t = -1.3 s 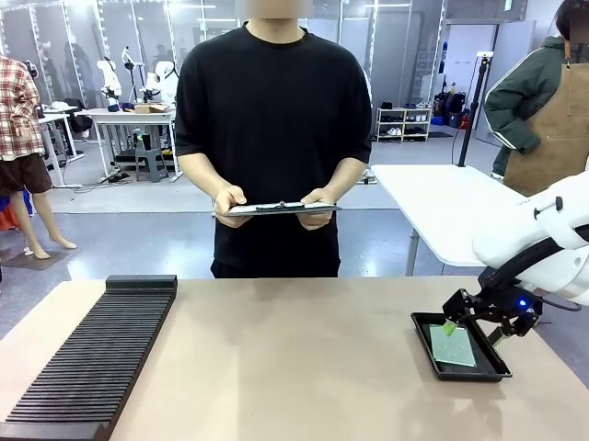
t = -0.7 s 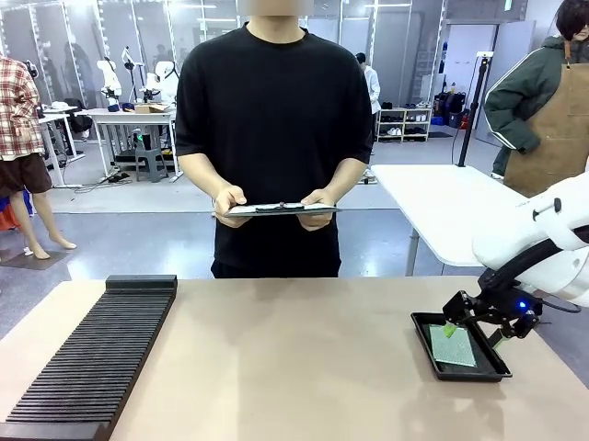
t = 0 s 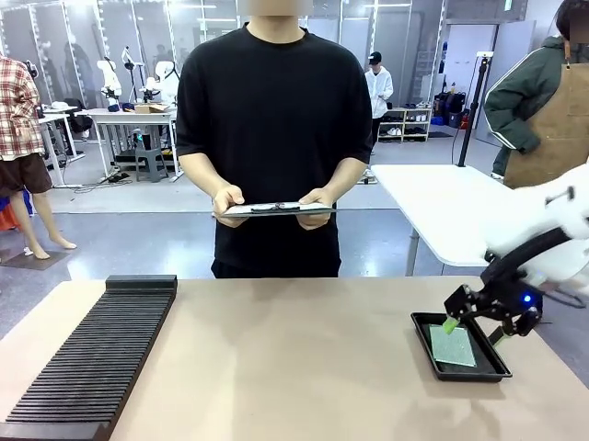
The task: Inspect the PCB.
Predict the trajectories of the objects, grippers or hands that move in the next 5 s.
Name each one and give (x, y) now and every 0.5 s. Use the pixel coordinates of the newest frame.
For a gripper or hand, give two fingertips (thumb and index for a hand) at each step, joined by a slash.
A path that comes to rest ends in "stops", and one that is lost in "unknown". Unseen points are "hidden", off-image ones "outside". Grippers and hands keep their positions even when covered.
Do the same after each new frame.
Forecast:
clipboard with white paper: (274, 209) (274, 210) (274, 210) (266, 209) (255, 208) (260, 206) (305, 206) (311, 217) (289, 223) (276, 226) (246, 221)
pink pen: (278, 205) (278, 205) (278, 206) (268, 204) (252, 202) (233, 178) (296, 181) (296, 189) (253, 193) (229, 187) (198, 193)
hand on the left: (241, 201)/(245, 219) (241, 202)/(245, 219) (241, 202)/(244, 220) (247, 200)/(244, 214) (256, 198)/(245, 204) (236, 174)/(237, 185) (299, 177)/(295, 187) (299, 186)/(294, 194) (257, 191)/(252, 199) (238, 187)/(231, 194) (211, 191)/(199, 195)
hand on the right: (301, 201)/(298, 217) (301, 202)/(298, 218) (300, 202)/(298, 218) (297, 198)/(290, 215) (291, 191)/(276, 210) (297, 189)/(286, 211) (327, 197)/(315, 210) (328, 205)/(326, 219) (303, 207)/(306, 222) (293, 208)/(295, 223) (274, 208)/(281, 222)
robot's right gripper: (490, 342)/(448, 329) (535, 286)/(498, 252) (580, 251)/(564, 195) (579, 251)/(571, 192) stops

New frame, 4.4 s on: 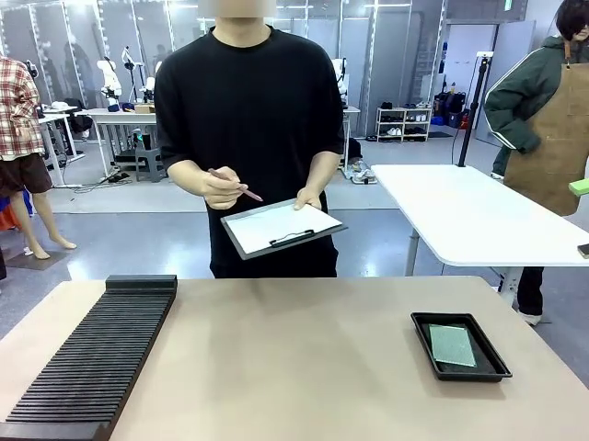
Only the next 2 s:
clipboard with white paper: (282, 227) (252, 222) (264, 215) (287, 207) (305, 200)
pink pen: (236, 186) (204, 192) (228, 194) (266, 195) (296, 197)
hand on the left: (244, 186)/(237, 194) (216, 190)/(205, 195) (240, 192)/(229, 196) (277, 194)/(267, 197) (306, 195)/(297, 198)
hand on the right: (296, 208)/(298, 223) (278, 208)/(284, 222) (290, 203)/(291, 216) (309, 197)/(305, 208) (325, 192)/(316, 202)

